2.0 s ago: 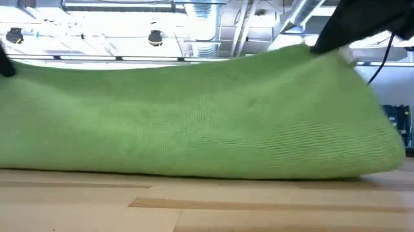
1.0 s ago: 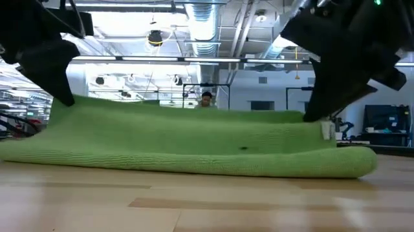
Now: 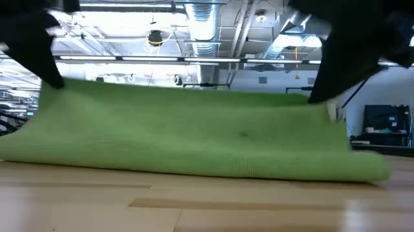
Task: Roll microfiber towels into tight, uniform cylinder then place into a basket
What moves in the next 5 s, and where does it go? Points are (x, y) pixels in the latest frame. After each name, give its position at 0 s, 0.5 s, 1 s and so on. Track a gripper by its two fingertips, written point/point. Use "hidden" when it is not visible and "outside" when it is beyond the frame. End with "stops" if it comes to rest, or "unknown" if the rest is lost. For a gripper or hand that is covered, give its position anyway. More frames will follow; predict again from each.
green microfiber towel: (194, 135) (193, 142) (193, 146) (197, 155) (196, 158) (194, 160) (194, 160) (195, 160) (174, 158) (148, 155) (148, 155)
robot's left gripper: (60, 85)/(60, 85) (71, 107)/(71, 107) (74, 108)/(74, 108) (75, 107)/(77, 110) (93, 95)/(96, 98) (168, 71)/(171, 69) (175, 121)/(175, 121) (179, 165)/(179, 165) (137, 168)/(136, 168) (153, 129)/(153, 129) (194, 135)/(194, 135)
robot's right gripper: (312, 104)/(313, 104) (310, 120)/(310, 119) (302, 121)/(304, 120) (299, 121)/(308, 120) (309, 79)/(317, 78) (293, 32)/(300, 34) (287, 41)/(296, 42) (287, 41)/(295, 42) (286, 40)/(294, 42) stops

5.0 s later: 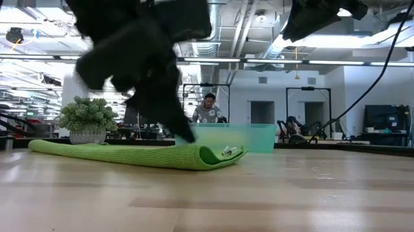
green microfiber towel: (148, 155) (146, 159) (115, 161) (103, 161) (103, 161) (103, 161) (103, 161) (97, 164) (71, 176) (68, 177) (66, 179)
robot's left gripper: (194, 135)/(194, 135) (154, 172)/(154, 172) (49, 156)/(49, 156) (66, 77)/(66, 77) (89, 91)/(89, 91) (109, 126)/(109, 126) (113, 142)/(113, 142) (129, 152)/(129, 152) (143, 152)/(143, 152) (161, 134)/(161, 134) (122, 114)/(122, 114)
robot's right gripper: (283, 40)/(291, 42) (276, 42)/(284, 43) (257, 47)/(265, 47) (254, 49)/(261, 49) (255, 50)/(261, 50) (253, 44)/(260, 45) (259, 44)/(266, 46) (267, 31)/(275, 36) (269, 27)/(276, 33) (264, 32)/(271, 36) (259, 41)/(265, 43)

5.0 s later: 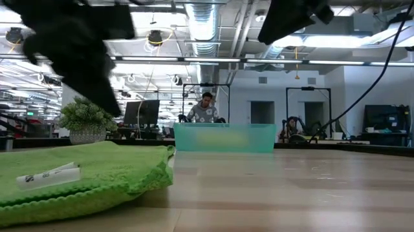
green microfiber towel: (66, 179) (66, 179) (66, 179) (66, 179) (66, 179) (66, 179) (66, 179) (66, 179) (67, 179) (83, 177) (87, 182)
robot's left gripper: (122, 114)/(122, 114) (68, 107)/(68, 107) (56, 112)/(56, 112) (58, 113)/(58, 113) (75, 114)/(75, 114) (80, 114)/(80, 114) (71, 90)/(71, 90) (70, 84)/(70, 84) stops
robot's right gripper: (259, 41)/(265, 43) (212, 32)/(217, 39) (163, 64)/(170, 68) (139, 108)/(147, 110) (151, 136)/(158, 136) (153, 143)/(161, 143) (146, 139)/(154, 140) (107, 85)/(117, 91) (126, 154)/(135, 154) (143, 161)/(153, 160) (160, 171)/(171, 169)

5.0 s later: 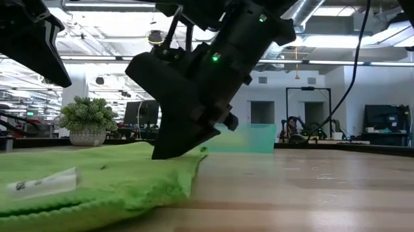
green microfiber towel: (87, 182) (116, 179) (135, 176) (142, 175) stops
robot's left gripper: (70, 84)/(70, 84) (66, 86)/(66, 86) (67, 85)/(63, 87) (82, 87)/(65, 89) (86, 74)/(63, 72) (90, 69)/(65, 68) (94, 53)/(64, 48) (60, 99)/(6, 101) (55, 156)/outside (70, 168)/(17, 188) (51, 177)/(37, 182)
robot's right gripper: (160, 171)/(171, 169) (184, 168)/(193, 165) (203, 145)/(210, 142) (237, 89)/(241, 87) (295, 74)/(296, 71) (308, 82)/(309, 82) (267, 32)/(266, 36) (275, 13)/(262, 33) outside/(258, 12) (263, 76)/(223, 86) (262, 203)/(224, 175)

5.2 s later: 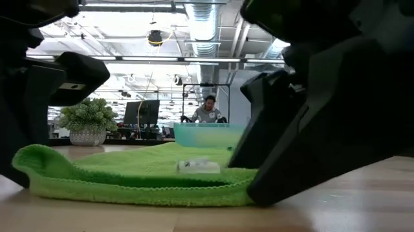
green microfiber towel: (146, 175) (153, 162) (161, 140) (169, 117) (179, 111) (194, 129) (204, 137) (208, 142) (208, 148) (206, 151) (202, 153)
robot's left gripper: (53, 178)/(52, 178) (60, 158)/(60, 158) (34, 94)/(34, 94) outside (139, 57)/(139, 57) (164, 88)/(164, 88) (175, 106)/(175, 106) (174, 105)/(174, 105) (170, 110)/(170, 114) (187, 109)/(186, 112) (184, 135)/(182, 141)
robot's right gripper: (256, 204)/(227, 181) (252, 186)/(248, 183) (241, 56)/(240, 57) outside (242, 70)/(242, 71) (251, 99)/(252, 99) (260, 123)/(260, 123) (255, 127)/(256, 127) (252, 128)/(253, 128) (248, 130)/(255, 126) (263, 100)/(270, 94)

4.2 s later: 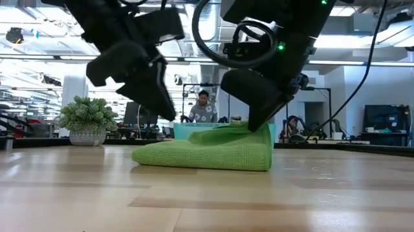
green microfiber towel: (208, 150) (205, 152) (201, 154) (197, 155) (197, 156) (196, 156) (195, 156) (196, 156) (197, 157) (198, 157) (200, 157)
robot's left gripper: (174, 114)/(173, 117) (189, 126)/(187, 132) (174, 141)/(172, 147) (158, 155)/(156, 156) (167, 124)/(163, 126) (159, 132)/(155, 137) (160, 145)/(157, 150) (157, 155)/(154, 161) (156, 156)/(153, 161) (154, 157)/(151, 163) (147, 140)/(142, 145)
robot's right gripper: (249, 129)/(252, 127) (250, 128)/(259, 122) (281, 93)/(284, 88) (286, 111)/(284, 108) (231, 75)/(233, 78) (211, 131)/(211, 130) (227, 155)/(227, 155) (239, 172)/(239, 172) (241, 136)/(241, 135) (252, 176)/(252, 175) (264, 148)/(263, 147)

